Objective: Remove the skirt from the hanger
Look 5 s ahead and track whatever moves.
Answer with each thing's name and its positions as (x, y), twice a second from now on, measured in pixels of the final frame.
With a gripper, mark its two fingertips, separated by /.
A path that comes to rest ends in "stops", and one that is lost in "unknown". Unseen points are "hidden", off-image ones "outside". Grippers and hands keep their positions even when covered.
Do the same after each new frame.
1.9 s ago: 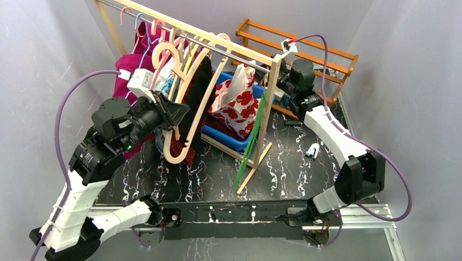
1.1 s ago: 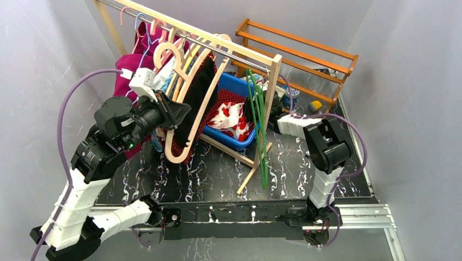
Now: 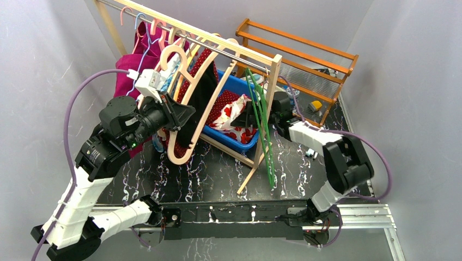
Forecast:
white skirt with red flowers: (235, 120) (238, 119) (246, 119) stops
green hanger: (262, 125) (258, 125) (253, 121) (253, 113) (243, 113) (235, 112) (235, 112) (233, 107) (234, 107) (239, 114) (237, 117)
light wooden hanger: (199, 99) (211, 100) (219, 97) (220, 99) (220, 104) (220, 108) (227, 113) (226, 106) (231, 101) (237, 94) (239, 92)
robot's left gripper: (194, 108)/(194, 108) (204, 110)/(204, 110) (210, 107)/(210, 108) (211, 108)/(211, 108) (209, 111)/(209, 111) (217, 116)/(217, 116) (217, 119)/(217, 119) (217, 110)/(217, 110) (221, 106)/(222, 106) (227, 101)/(227, 101) (228, 99)/(228, 99)
robot's right gripper: (231, 123)/(239, 123) (240, 113)/(245, 115) (276, 90)/(283, 94) (296, 66)/(304, 70) (299, 71)/(310, 76) (291, 74)/(298, 77) (282, 71)/(286, 69) (286, 72)/(293, 65) (287, 71)/(294, 67) (296, 61)/(305, 59) (297, 61)/(305, 60)

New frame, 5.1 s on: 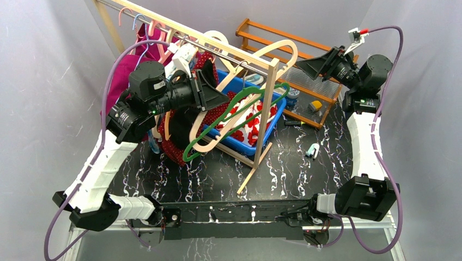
green hanger: (237, 118) (239, 116) (238, 117) (239, 130) (242, 132) (243, 128) (241, 118) (239, 122) (233, 128) (231, 126) (230, 122)
light wooden hanger: (239, 92) (242, 84) (243, 84) (243, 97) (245, 99) (246, 100) (241, 106) (238, 110) (233, 118) (231, 117) (229, 116)
robot's left gripper: (228, 98)/(228, 98) (230, 88)/(230, 88) (229, 101)/(229, 101) (230, 108)/(230, 108) (229, 111)/(229, 112) (227, 113)/(227, 113) (225, 121)/(225, 121) (223, 123)/(226, 129) (211, 113)/(221, 121) (195, 110)/(208, 116) (166, 96)/(179, 98)
robot's right gripper: (297, 62)/(305, 60) (296, 62)/(305, 61) (296, 64)/(305, 63) (295, 67)/(304, 66) (295, 68)/(304, 67) (295, 68)/(304, 67) (295, 73)/(305, 74) (294, 79)/(305, 80) (294, 80)/(306, 80) (302, 84)/(319, 89) (294, 87)/(307, 90)

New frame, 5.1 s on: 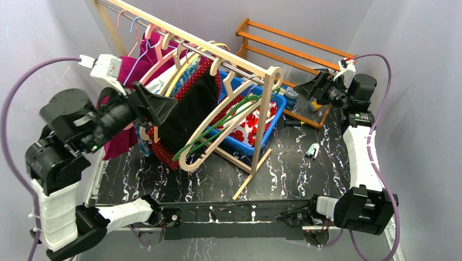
black skirt: (189, 113) (188, 113) (188, 113) (189, 111) (192, 110) (194, 109) (195, 108) (195, 108) (193, 109) (194, 109) (201, 107)
orange hanger: (187, 89) (187, 88) (187, 87) (190, 86) (194, 83) (195, 83) (196, 85) stops
robot's left gripper: (164, 96)/(177, 99) (181, 94)/(193, 96) (161, 100)/(178, 102) (160, 102)/(183, 105) (149, 100)/(177, 102) (147, 98)/(176, 100) (141, 108)/(170, 108) (157, 112)/(182, 113) (146, 91)/(174, 91) (164, 84)/(190, 89) (177, 111)/(186, 113)
robot's right gripper: (295, 87)/(308, 90) (291, 91)/(303, 94) (291, 91)/(302, 94) (291, 92)/(302, 94) (291, 92)/(302, 94) (290, 92)/(301, 94) (281, 89)/(290, 89) (281, 54)/(288, 42) (268, 51)/(273, 40) (271, 56)/(275, 42) (269, 60)/(273, 47)

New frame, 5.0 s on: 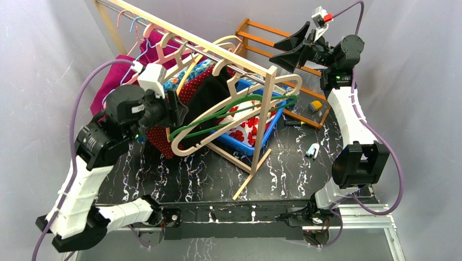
black skirt: (201, 107) (202, 105) (208, 107) (220, 111) (224, 113) (222, 115) (226, 118) (237, 123) stops
green hanger: (233, 116) (233, 116) (232, 117) (234, 115) (233, 115) (233, 114) (232, 113) (232, 112) (235, 111) (241, 108) (249, 106)
light wooden hanger: (235, 112) (233, 112) (233, 113) (235, 111) (243, 104) (239, 106) (238, 106) (238, 105) (240, 105) (245, 101) (251, 99)
orange hanger: (199, 86) (195, 83) (206, 79) (223, 78) (231, 85) (233, 83) (232, 91) (227, 109) (229, 112) (232, 114) (233, 114)
robot's left gripper: (175, 106)/(186, 108) (183, 115)/(184, 115) (195, 100)/(196, 100) (212, 100)/(213, 100) (222, 113)/(223, 113) (225, 106)/(226, 106) (225, 106)/(226, 105) (214, 103)/(215, 103) (207, 105)/(210, 105) (206, 112)/(213, 110) (218, 125)/(227, 125)
robot's right gripper: (269, 58)/(274, 45) (267, 65)/(271, 52) (267, 65)/(273, 53) (273, 59)/(283, 59) (286, 80)/(290, 85) (260, 90)/(262, 90) (249, 92)/(249, 92) (258, 93)/(258, 93) (258, 101)/(259, 101) stops

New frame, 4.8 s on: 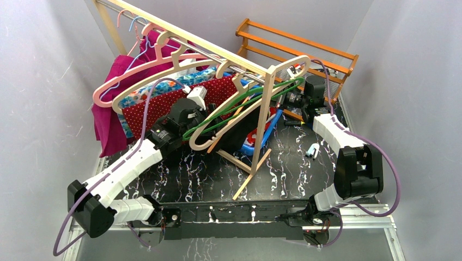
black skirt: (238, 124) (238, 125) (242, 122) (251, 115) (263, 109) (278, 101) (288, 79) (256, 80) (250, 102) (252, 112) (252, 114)
green hanger: (243, 107) (256, 106) (256, 112) (233, 116) stops
light wooden hanger: (247, 100) (256, 98) (254, 106) (234, 113) stops
orange hanger: (233, 114) (234, 115) (226, 113) (211, 105) (201, 105) (195, 107) (193, 106) (194, 108) (196, 110) stops
robot's left gripper: (217, 125)/(226, 125) (225, 127)/(230, 127) (226, 120)/(226, 120) (208, 108)/(208, 108) (202, 108)/(202, 108) (195, 109)/(196, 109) (193, 110)/(193, 110) (197, 112)/(197, 112) (197, 113)/(198, 113) (200, 112)/(201, 112) (202, 112)/(202, 112)
robot's right gripper: (259, 100)/(259, 101) (259, 101)/(259, 101) (260, 102)/(260, 102) (278, 97)/(278, 97) (293, 85)/(293, 85) (298, 78)/(298, 78) (300, 47)/(300, 47) (258, 57)/(258, 57) (253, 90)/(253, 90) (250, 93)/(254, 94) (244, 113)/(251, 115)

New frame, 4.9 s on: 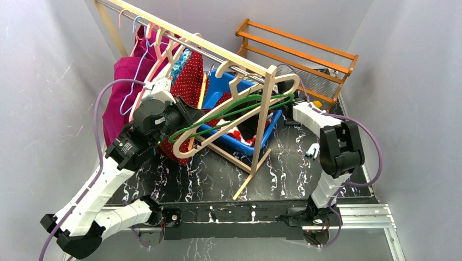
green hanger: (232, 115) (230, 117) (232, 117) (232, 118) (231, 120) (235, 122) (239, 123) (240, 123) (238, 122) (238, 123) (238, 117)
light wooden hanger: (235, 111) (233, 113) (234, 113) (235, 114) (234, 116) (237, 117) (241, 117) (243, 117) (243, 117) (242, 117) (242, 113)
orange hanger: (198, 113) (197, 110) (200, 107) (203, 107) (201, 106) (201, 110) (201, 113) (202, 112) (205, 105) (203, 101) (202, 101)
robot's left gripper: (201, 111)/(202, 111) (199, 112)/(199, 112) (204, 105)/(205, 105) (210, 101)/(210, 101) (207, 95)/(207, 95) (202, 103)/(201, 102) (201, 114)/(200, 114) (197, 123)/(197, 123) (188, 125)/(200, 121) (172, 95)/(197, 93) (175, 98)/(195, 107)
robot's right gripper: (242, 112)/(247, 114) (258, 102)/(270, 105) (272, 97)/(287, 100) (275, 94)/(290, 95) (277, 93)/(293, 93) (279, 95)/(295, 95) (280, 96)/(296, 97) (280, 97)/(297, 97) (279, 95)/(296, 95) (275, 98)/(290, 98) (275, 98)/(290, 98)

